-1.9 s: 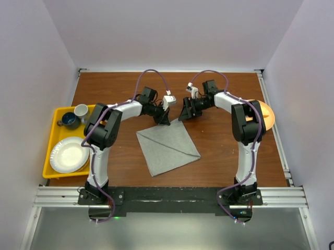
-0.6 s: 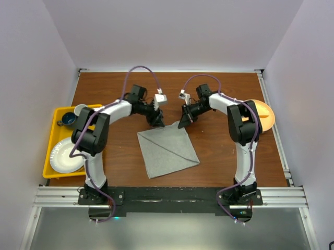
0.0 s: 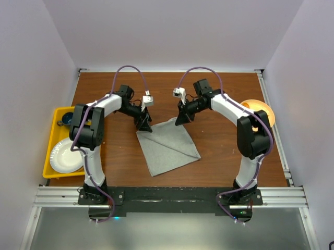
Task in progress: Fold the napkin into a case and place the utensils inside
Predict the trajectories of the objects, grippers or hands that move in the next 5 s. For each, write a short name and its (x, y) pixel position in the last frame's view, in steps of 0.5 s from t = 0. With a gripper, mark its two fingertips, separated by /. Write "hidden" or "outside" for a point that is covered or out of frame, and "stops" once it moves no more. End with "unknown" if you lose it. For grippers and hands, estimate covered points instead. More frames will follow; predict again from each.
grey cloth napkin: (168, 146) (169, 146) (170, 146) (170, 115) (170, 88) (168, 105) (167, 122) (168, 134) (168, 137) stops
robot's left gripper: (151, 121)/(152, 131) (151, 131)/(150, 135) (148, 138)/(148, 138) (148, 110)/(148, 110) (140, 77)/(140, 77) (139, 115)/(139, 115) (143, 136)/(143, 136) (143, 138)/(141, 148) (137, 147)/(134, 160) (153, 142)/(153, 147) (168, 146)/(168, 150)
robot's right gripper: (176, 124)/(176, 124) (175, 124)/(175, 123) (176, 124)/(176, 124) (179, 103)/(179, 103) (178, 81)/(178, 81) (175, 122)/(175, 122) (177, 140)/(177, 140) (182, 156)/(182, 156) (187, 161)/(180, 152) (189, 138)/(191, 127) (190, 120)/(198, 119)

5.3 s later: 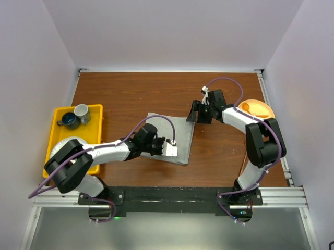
robot's left gripper: (168, 146)/(167, 150) (179, 152)/(177, 161) (181, 158)/(179, 166) (179, 163)/(179, 163) (181, 164)/(181, 164) (180, 148)/(179, 165) (160, 131)/(167, 139) (155, 150)/(158, 150) (155, 153)/(156, 153) (157, 164)/(158, 164) (157, 164)/(158, 164)
robot's right gripper: (187, 120)/(197, 122) (190, 120)/(198, 124) (189, 121)/(195, 124) (191, 123)/(191, 123) (190, 122)/(190, 122) (185, 114)/(197, 114) (171, 123)/(180, 126) (176, 137)/(184, 143) (178, 138)/(186, 141) (172, 157)/(180, 160) (178, 151)/(184, 153)

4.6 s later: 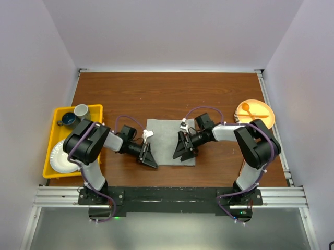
robot's left gripper: (157, 166)/(157, 166) (161, 147)/(163, 149) (165, 129)/(167, 129) (162, 132)/(164, 133) (154, 116)/(157, 121) (152, 115)/(155, 120) (151, 114)/(155, 119) (147, 113)/(151, 117) (142, 111)/(148, 116) (135, 110)/(143, 114) (134, 112)/(142, 116)
robot's right gripper: (174, 157)/(181, 160) (178, 137)/(184, 138) (175, 127)/(180, 129) (183, 132)/(185, 134) (188, 113)/(194, 111) (190, 121)/(196, 120) (191, 122)/(194, 122) (193, 121)/(193, 121) (191, 122)/(191, 122) (188, 129)/(188, 129) (190, 139)/(190, 139)

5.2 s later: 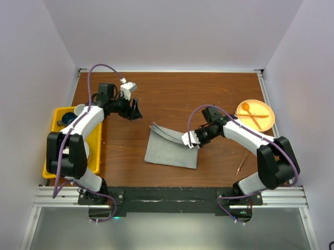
robot's left gripper: (134, 112)/(141, 116) (138, 116)/(145, 122) (148, 129)/(150, 142) (155, 137)/(154, 145) (155, 142)/(154, 143) (159, 139)/(159, 140) (160, 139)/(160, 141) (154, 153)/(154, 153) (153, 153)/(153, 153) (159, 147)/(158, 149) (166, 138)/(166, 139)
robot's right gripper: (192, 143)/(192, 143) (192, 147)/(191, 147) (192, 147)/(192, 147) (193, 149)/(193, 149) (194, 149)/(194, 149) (195, 150)/(194, 150) (194, 147)/(194, 146) stops

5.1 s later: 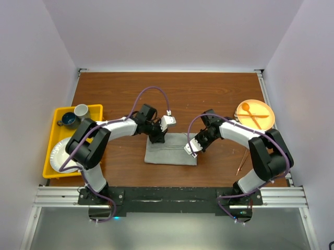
robot's left gripper: (164, 141)/(164, 141) (164, 141)/(164, 141) (164, 141)/(164, 141) (164, 141)/(164, 141) (164, 141)/(164, 141) (161, 137)/(163, 139) (168, 130)/(170, 131) (184, 132)/(184, 132) (190, 131)/(190, 131) (189, 137)/(189, 137) (181, 127)/(181, 127)
robot's right gripper: (195, 144)/(195, 144) (199, 138)/(194, 128) (185, 123)/(188, 119) (188, 132)/(191, 129) (191, 135)/(192, 134) (191, 139)/(192, 138) (191, 139)/(192, 138) (191, 139)/(192, 138) (192, 140)/(192, 139) (189, 141)/(193, 139) (179, 118)/(183, 117)

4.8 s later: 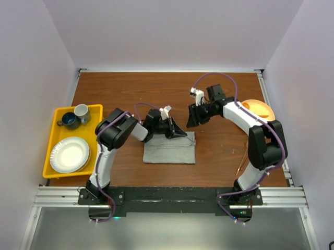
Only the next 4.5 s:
robot's left gripper: (186, 134)/(186, 134) (181, 127)/(181, 127) (179, 127)/(181, 125) (168, 130)/(169, 129) (155, 134)/(157, 131) (159, 123)/(161, 123) (160, 137)/(163, 135) (174, 120)/(174, 120) (183, 130)/(183, 130) (183, 128)/(183, 128)
robot's right gripper: (187, 127)/(192, 125) (178, 124)/(181, 125) (182, 132)/(183, 133) (182, 132)/(183, 133) stops

